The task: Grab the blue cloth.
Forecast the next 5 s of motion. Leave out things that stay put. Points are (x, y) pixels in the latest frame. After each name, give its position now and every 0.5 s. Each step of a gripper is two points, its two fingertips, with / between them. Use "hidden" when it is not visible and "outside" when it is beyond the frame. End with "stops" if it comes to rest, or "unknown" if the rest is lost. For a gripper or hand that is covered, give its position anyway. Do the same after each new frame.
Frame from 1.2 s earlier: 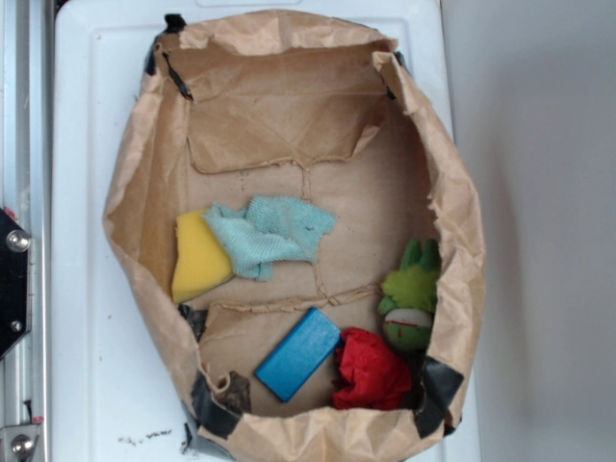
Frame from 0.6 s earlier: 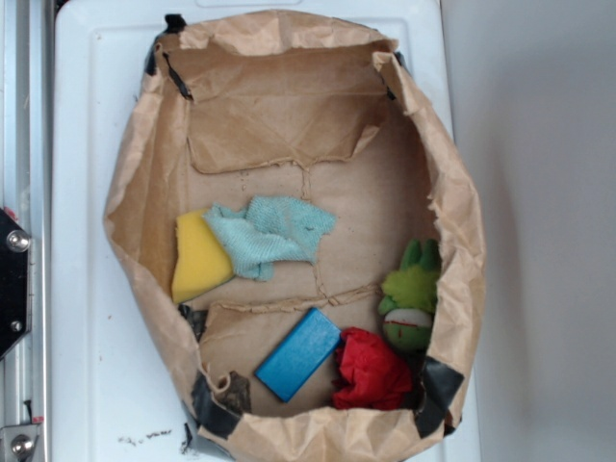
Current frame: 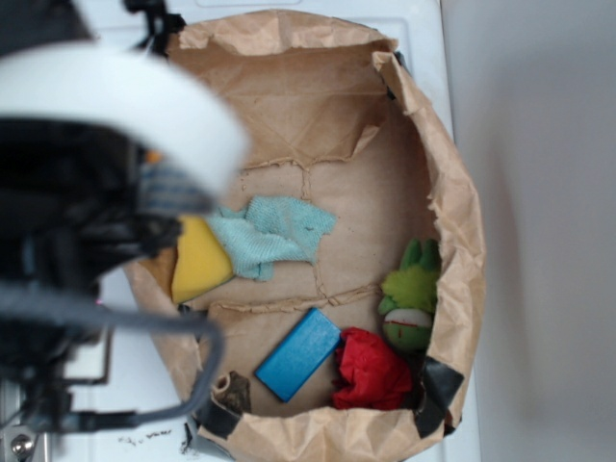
robot's right gripper: (107, 176)/(90, 325) (222, 173)/(209, 304) (271, 159)/(264, 275) (276, 153)/(273, 265) (276, 152)/(273, 264) (295, 160)/(298, 260) (304, 166)/(306, 259) (287, 178)/(283, 270) (277, 183)/(272, 275) (285, 196)/(282, 286) (287, 203)/(285, 292)

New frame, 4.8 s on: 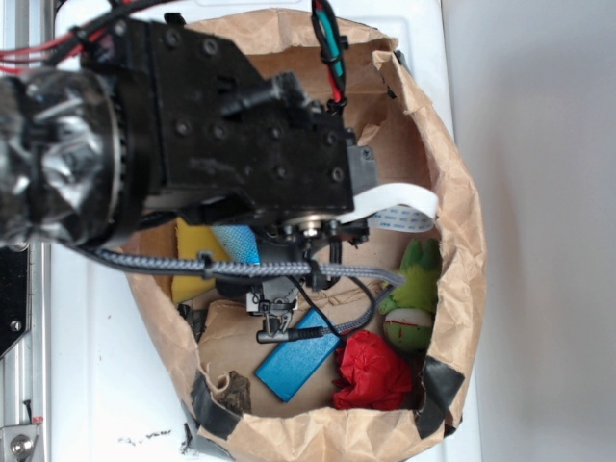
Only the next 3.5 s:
robot's right gripper: (290, 201)/(288, 291) (287, 206)/(286, 292) (283, 220)/(283, 279) (277, 235)/(277, 261) (272, 228)/(272, 255) (279, 209)/(283, 240) (290, 223)/(295, 257) (309, 241)/(315, 277)

